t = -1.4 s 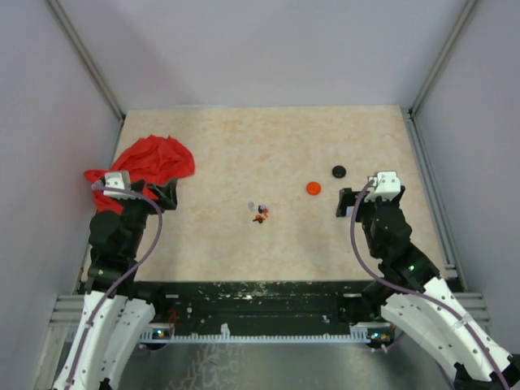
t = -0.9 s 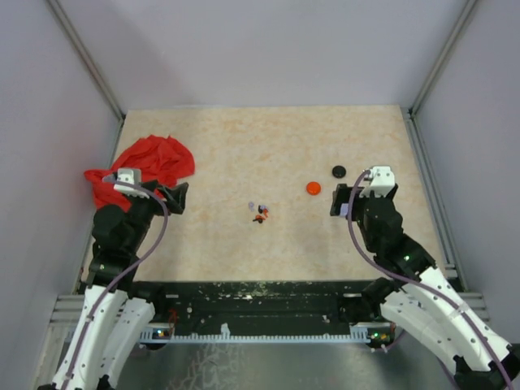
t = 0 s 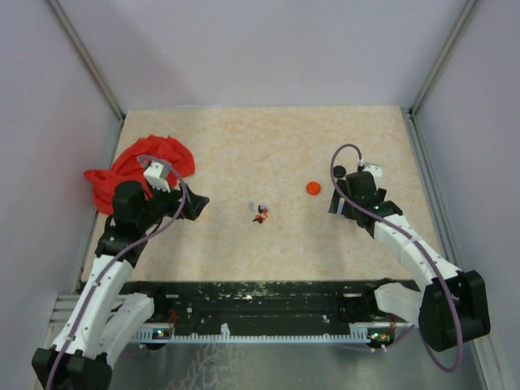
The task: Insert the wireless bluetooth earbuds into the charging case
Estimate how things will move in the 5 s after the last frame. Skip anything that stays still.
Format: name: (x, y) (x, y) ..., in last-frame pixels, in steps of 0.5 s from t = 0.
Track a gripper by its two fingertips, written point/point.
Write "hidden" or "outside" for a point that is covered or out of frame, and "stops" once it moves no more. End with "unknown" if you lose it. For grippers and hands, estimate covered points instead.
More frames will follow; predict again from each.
robot's left gripper: (185, 193)/(207, 198) (185, 194)/(207, 199) (186, 194)/(208, 200) (188, 195)/(209, 201) (191, 197)/(211, 203) (193, 198)/(213, 204) (196, 199)/(214, 206) (198, 199)/(216, 205) (211, 201)/(225, 206) (236, 201)/(247, 205) (244, 197)/(252, 198)
robot's right gripper: (336, 206)/(364, 212) (333, 210)/(360, 216) (332, 211)/(357, 216) (331, 211)/(355, 215) (332, 208)/(356, 212) (330, 205)/(351, 208) (328, 208)/(349, 210) (332, 210)/(349, 211) (325, 210)/(339, 210) (287, 204)/(300, 199) (262, 208)/(274, 198)

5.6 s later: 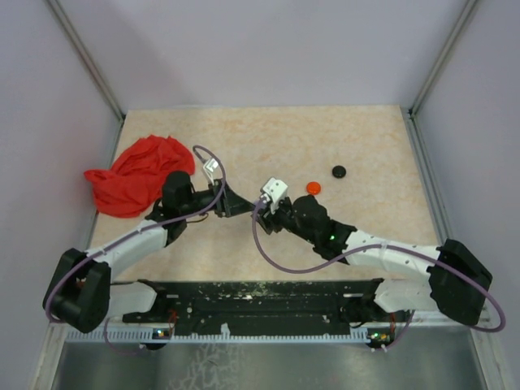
purple charging case: (259, 206) (256, 207) (256, 206) (255, 206) (253, 206) (251, 207) (250, 209) (249, 212) (249, 215) (246, 213) (232, 202)
robot's left gripper: (251, 206)/(256, 207) (252, 207)/(256, 208) (253, 210)/(256, 211) (253, 210)/(254, 211) (248, 207)/(249, 208) (243, 204)/(244, 206) (244, 211)/(245, 213) (245, 213)/(246, 215) (245, 216)/(245, 218) (245, 220)/(245, 223) (229, 204)/(230, 206)
robot's right gripper: (253, 214)/(263, 201) (251, 217)/(261, 205) (251, 213)/(261, 201) (249, 215)/(262, 200) (257, 211)/(272, 191) (258, 215)/(270, 194) (255, 213)/(265, 193) (253, 214)/(261, 196) (255, 214)/(262, 197) (256, 211)/(263, 195) (254, 201)/(265, 187)

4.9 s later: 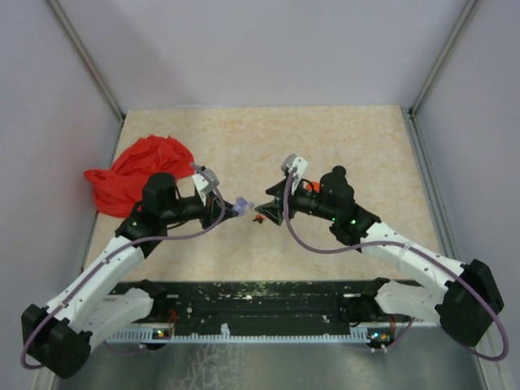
purple charging case: (240, 206) (212, 191) (207, 189) (206, 188) (206, 187) (208, 188) (210, 189) (225, 202) (234, 210) (237, 214) (237, 218)
robot's left gripper: (236, 210)/(237, 212) (210, 194)/(212, 196) (205, 191)/(207, 192) (204, 191)/(206, 193) (205, 191)/(207, 193) (206, 192)/(208, 194) (209, 194)/(211, 195) (224, 209)/(225, 212) (232, 215)/(233, 218) (233, 221)/(234, 224) (233, 222)/(233, 225)
robot's right gripper: (256, 207)/(266, 191) (251, 201)/(262, 191) (248, 203)/(256, 197) (248, 207)/(255, 202) (249, 207)/(255, 202) (249, 204)/(253, 202) (254, 197)/(258, 194) (283, 210)/(287, 208) (291, 226)/(296, 224) (288, 227)/(295, 224) (287, 229)/(297, 224)

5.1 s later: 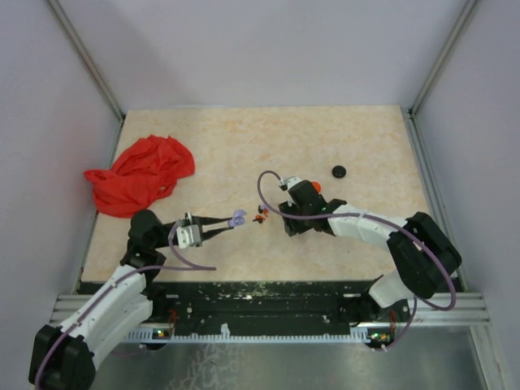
purple charging case: (237, 219) (238, 220) (238, 220) (238, 221) (239, 222) (239, 222) (238, 214) (237, 205) (242, 201) stops
purple earbud: hidden hidden hidden hidden hidden hidden hidden hidden (271, 186) (260, 187) (252, 187)
robot's left gripper: (233, 222)/(233, 226) (234, 224)/(234, 227) (234, 225)/(235, 228) (234, 225)/(235, 228) (235, 225)/(235, 229) (235, 226)/(235, 229) (235, 224)/(235, 227) (234, 209)/(235, 212) (244, 208)/(245, 210) (241, 203)/(242, 205) (239, 202)/(240, 204)
robot's right gripper: (287, 229)/(297, 224) (284, 222)/(296, 217) (285, 223)/(295, 219) (289, 226)/(296, 222) (287, 227)/(294, 224) (289, 225)/(292, 223) (286, 211)/(289, 210) (280, 186)/(284, 184) (271, 172)/(275, 170) (257, 178)/(261, 176) (252, 179)/(255, 177)

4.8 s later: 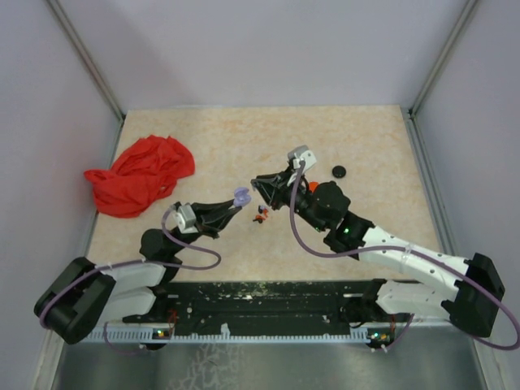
purple charging case: (241, 197) (240, 196) (239, 194) (239, 194) (238, 194) (238, 193) (237, 193) (236, 193) (236, 193) (237, 203) (244, 215)
purple earbud: (253, 187) (250, 188) (247, 189) (245, 190) (244, 190) (243, 190) (243, 191) (242, 192) (241, 195) (242, 205) (248, 217)
robot's left gripper: (239, 202)/(241, 205) (238, 201)/(240, 203) (238, 200)/(239, 203) (238, 200)/(239, 203) (236, 199)/(238, 202) (236, 199)/(238, 202) (235, 198)/(237, 201) (234, 197)/(236, 200) (235, 199)/(236, 201) (232, 208)/(233, 211) (240, 220)/(241, 223)
robot's right gripper: (253, 179)/(256, 176) (249, 183)/(252, 180) (247, 185)/(251, 182) (246, 184)/(249, 182) (245, 185)/(248, 182) (244, 184)/(247, 182) (243, 185)/(247, 183) (243, 189)/(246, 187) (242, 192)/(247, 189) (241, 196)/(254, 186) (264, 206)/(271, 192)

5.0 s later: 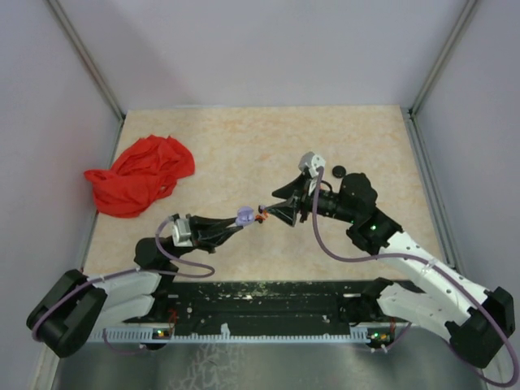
purple charging case: (245, 216) (243, 208) (241, 202) (241, 201) (241, 200) (239, 199) (240, 200) (240, 200) (240, 201) (246, 210) (249, 216)
purple earbud: (249, 218) (247, 209) (245, 203) (245, 202) (244, 201) (243, 200) (243, 201) (243, 202) (244, 202) (249, 212) (251, 217)
robot's left gripper: (241, 221)/(242, 224) (239, 222)/(240, 225) (236, 204)/(238, 207) (237, 204)/(239, 207) (237, 204)/(238, 207) (237, 204)/(238, 207) (237, 205)/(239, 208) (237, 205)/(238, 208) (237, 205)/(238, 208) (242, 213)/(242, 216) (244, 219)/(245, 223)
robot's right gripper: (265, 207)/(272, 193) (263, 227)/(267, 211) (253, 212)/(259, 202) (248, 197)/(254, 193) (245, 200)/(250, 198) (244, 200)/(248, 199) (243, 199)/(246, 198) (242, 200)/(245, 199) (253, 191)/(255, 189) (260, 204)/(262, 200) (255, 216)/(256, 211)

